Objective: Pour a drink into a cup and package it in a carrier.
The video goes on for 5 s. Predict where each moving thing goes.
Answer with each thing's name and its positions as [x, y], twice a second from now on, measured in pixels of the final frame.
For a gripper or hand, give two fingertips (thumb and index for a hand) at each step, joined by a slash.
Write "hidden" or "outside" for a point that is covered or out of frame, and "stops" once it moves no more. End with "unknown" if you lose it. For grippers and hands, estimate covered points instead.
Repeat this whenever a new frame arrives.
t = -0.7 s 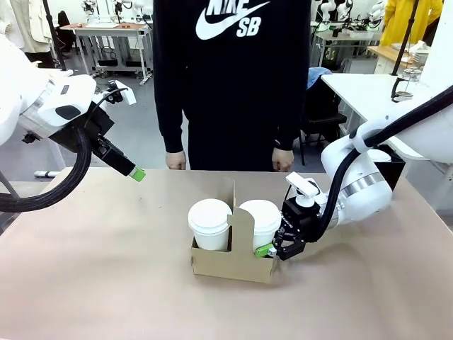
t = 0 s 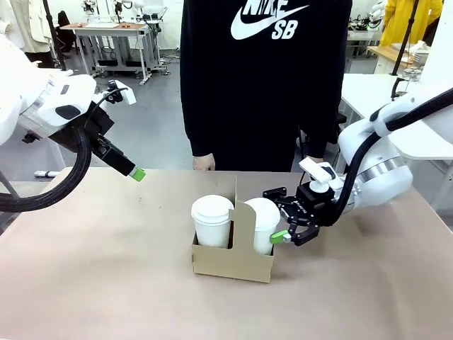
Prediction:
brown cardboard cup carrier: [233, 242] [233, 243] [233, 243] [233, 243] [233, 243] [235, 238] [236, 232] [238, 227] [281, 168] [326, 121] [370, 100]
white lidded paper cup: [213, 229] [212, 231] [212, 231] [212, 231] [212, 231] [214, 226] [216, 221] [219, 215] [270, 161] [324, 116] [377, 93]
white lidded paper cup: [259, 232] [260, 233] [260, 234] [260, 234] [260, 234] [261, 228] [263, 221] [264, 215] [292, 156] [327, 109] [365, 89]
hand on the left: [212, 171]/[207, 174] [208, 171]/[203, 174] [208, 171]/[202, 174] [208, 171]/[202, 174] [208, 171]/[202, 174] [222, 174]/[218, 180] [236, 178]/[234, 187] [251, 181]/[250, 194] [294, 126]/[299, 133] [339, 84]/[346, 87] [384, 66]/[389, 67]
hand on the right: [306, 171]/[311, 175] [295, 171]/[300, 173] [292, 171]/[297, 172] [291, 171]/[296, 172] [290, 171]/[295, 172] [287, 166]/[290, 168] [284, 161]/[285, 165] [281, 156]/[280, 161] [276, 143]/[275, 148] [273, 135]/[272, 140] outside
robot's right gripper: [250, 211]/[269, 237] [283, 207]/[300, 230] [350, 199]/[349, 218] [392, 181]/[380, 193] stops

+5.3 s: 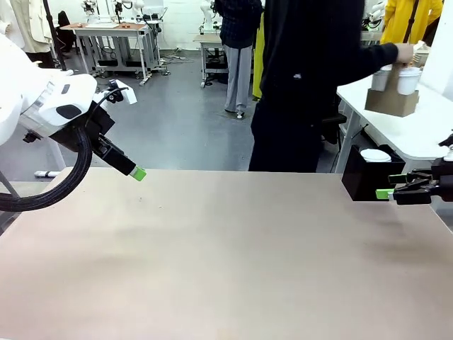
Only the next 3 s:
brown cardboard cup carrier: [393, 93] [415, 91] [418, 91] stops
white lidded paper cup: [407, 87] [429, 88] hidden hidden hidden hidden hidden
white lidded paper cup: [381, 84] [403, 89] [409, 90] [414, 90] stops
hand on the left: [407, 62]/[412, 61] [427, 61]/[432, 62] [430, 60]/[439, 61] [433, 60]/[447, 60] [335, 115]/[344, 119] [300, 143]/[305, 146] [315, 142]/[320, 145]

